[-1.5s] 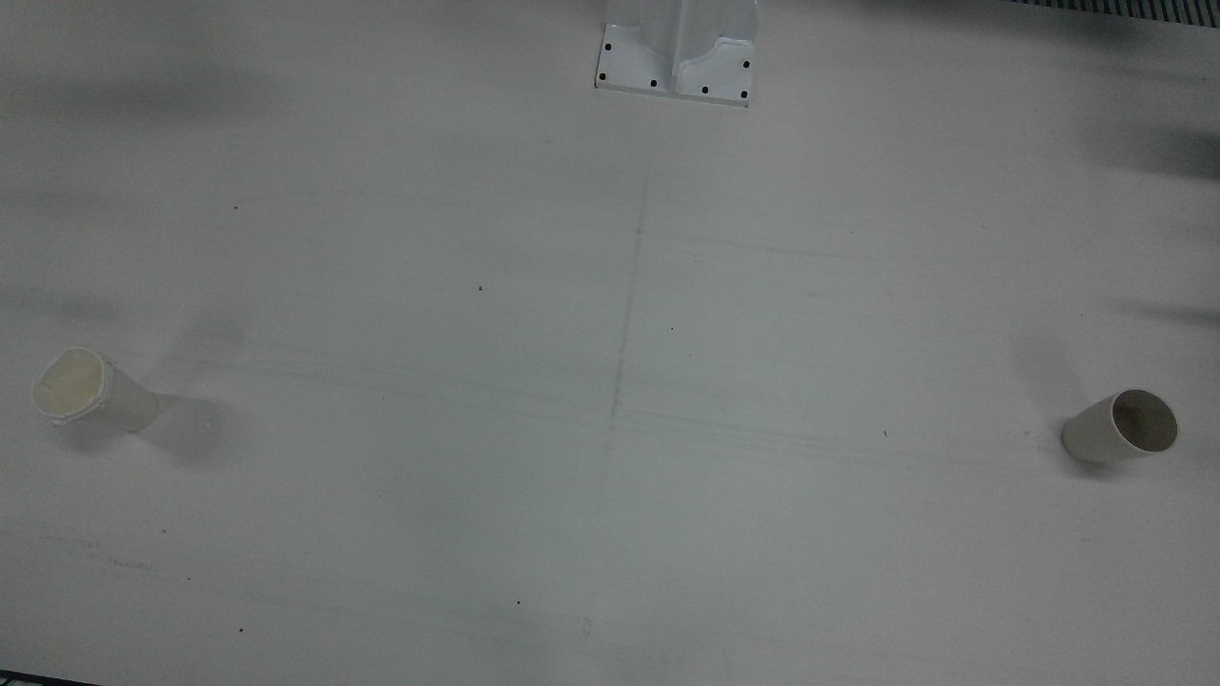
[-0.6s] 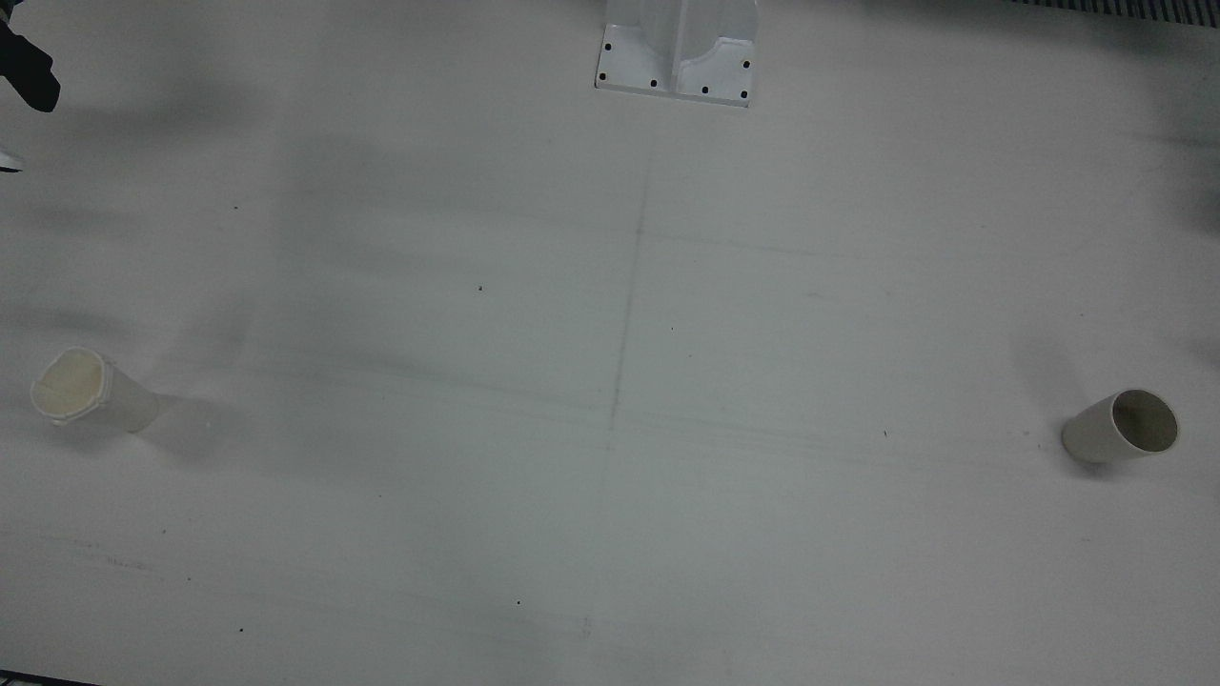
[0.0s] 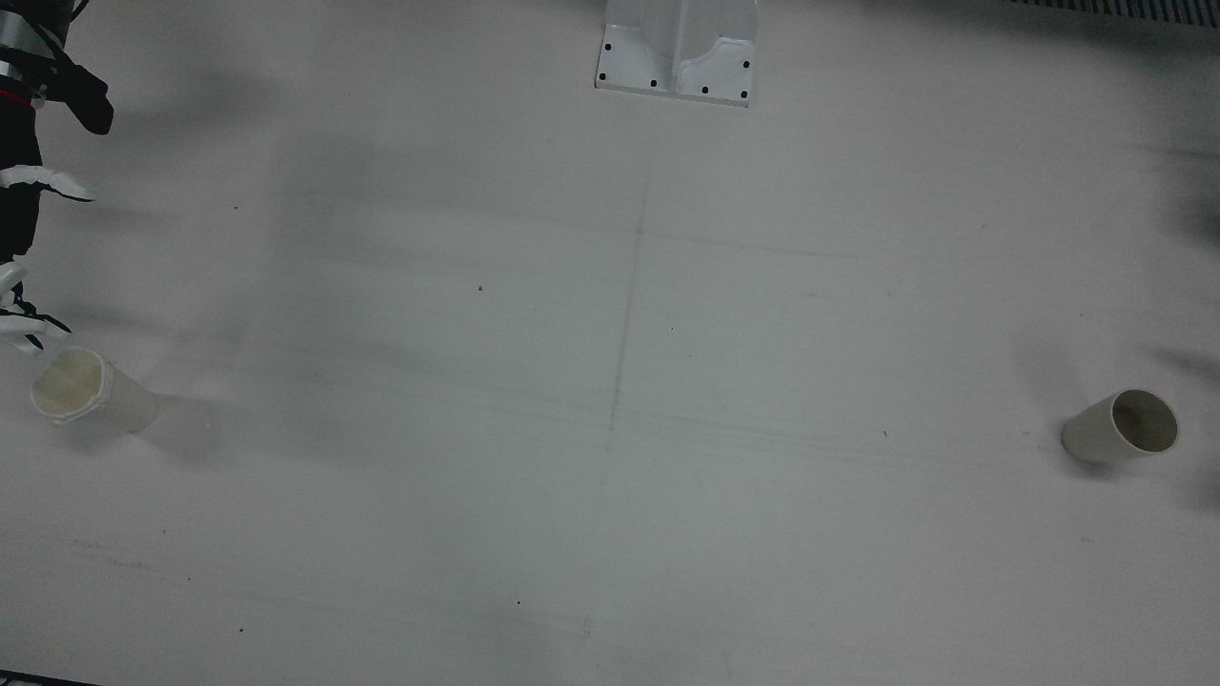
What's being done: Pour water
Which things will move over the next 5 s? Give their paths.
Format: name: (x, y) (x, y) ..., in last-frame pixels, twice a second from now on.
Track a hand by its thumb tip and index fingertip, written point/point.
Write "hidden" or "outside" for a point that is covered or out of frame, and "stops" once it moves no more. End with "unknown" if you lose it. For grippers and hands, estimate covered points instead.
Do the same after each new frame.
right robot hand: outside outside outside (1132, 356)/(1157, 534) (1110, 356)/(1131, 525) (1088, 359)/(1097, 499) (1079, 373)/(1091, 482) (1076, 393)/(1099, 470) (1073, 411)/(1108, 459) stops

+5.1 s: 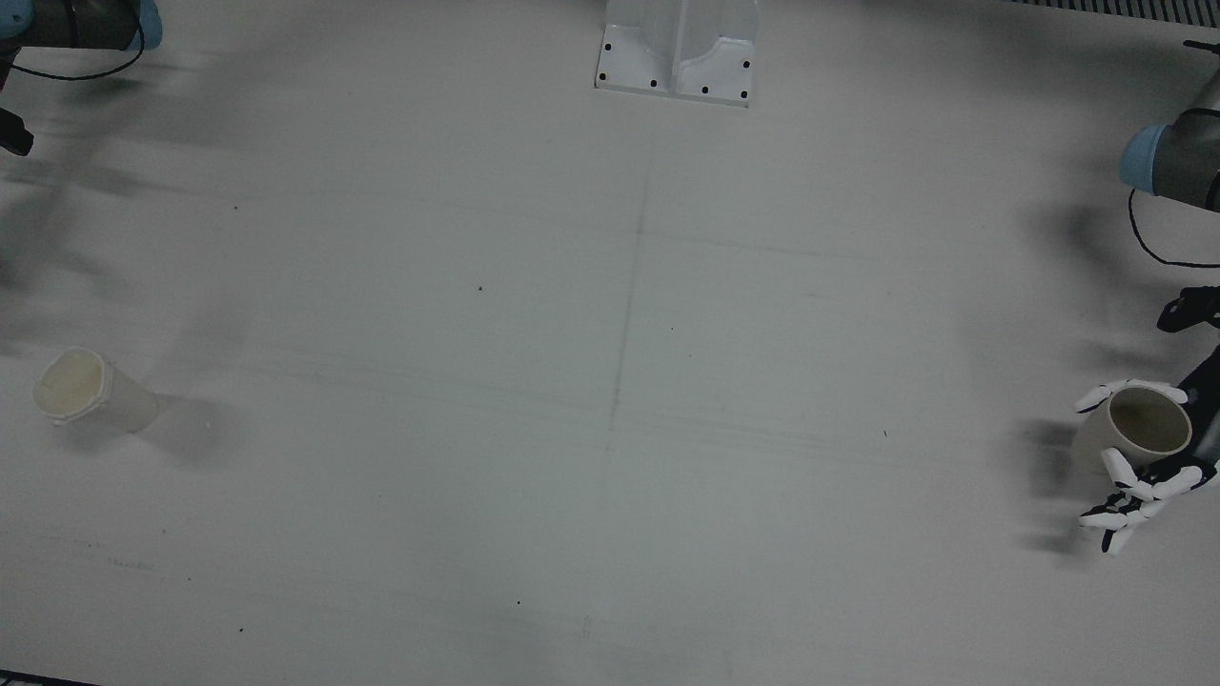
stacked white paper cup: (93, 391) (93, 391) (93, 391) (93, 391) (100, 389) (111, 386) (142, 355) (198, 282) (254, 210) (345, 187) (489, 241)
beige cylindrical cup: (1130, 433) (1131, 430) (1132, 427) (1132, 427) (1139, 425) (1152, 423) (1104, 408) (974, 376) (843, 345) (755, 323) (732, 317)
left robot hand: outside outside (55, 305)/(0, 393) (105, 328)/(30, 412) (141, 352)/(66, 422) (159, 374)/(105, 419) (196, 367)/(153, 389) (258, 320)/(212, 320) (321, 272)/(271, 251) (409, 244)/(372, 230) (538, 243)/(537, 281)
right robot hand: (1077, 408)/(1108, 452) (1075, 406)/(1107, 449) (1073, 404)/(1106, 446) (1073, 403)/(1106, 446) (1081, 402)/(1114, 446) (1095, 401)/(1132, 446) (1055, 385)/(1084, 432) (938, 348)/(946, 399) (822, 312)/(808, 365) (741, 287)/(716, 346) (716, 279)/(696, 348)

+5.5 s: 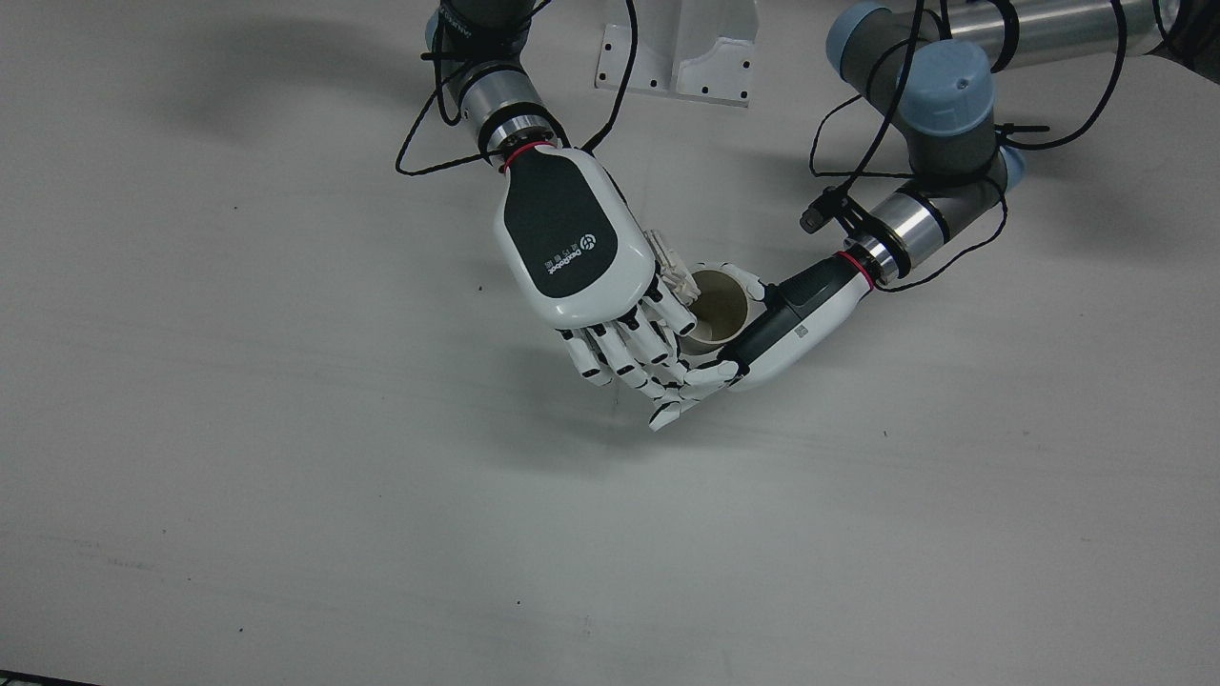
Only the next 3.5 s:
stacked white paper cup: (623, 292) hidden hidden hidden hidden (35, 364) (52, 332) (65, 309)
beige cylindrical cup: (711, 311) (798, 332) (886, 354) (1105, 395) hidden hidden hidden hidden
left robot hand: (658, 242)/(690, 328) outside outside outside outside (81, 359)/(43, 408) (73, 301)/(18, 377) (67, 257)/(0, 354)
right robot hand: (692, 272)/(677, 351) (769, 299)/(765, 363) (847, 325)/(853, 376) (1058, 365)/(1086, 420) outside outside outside outside

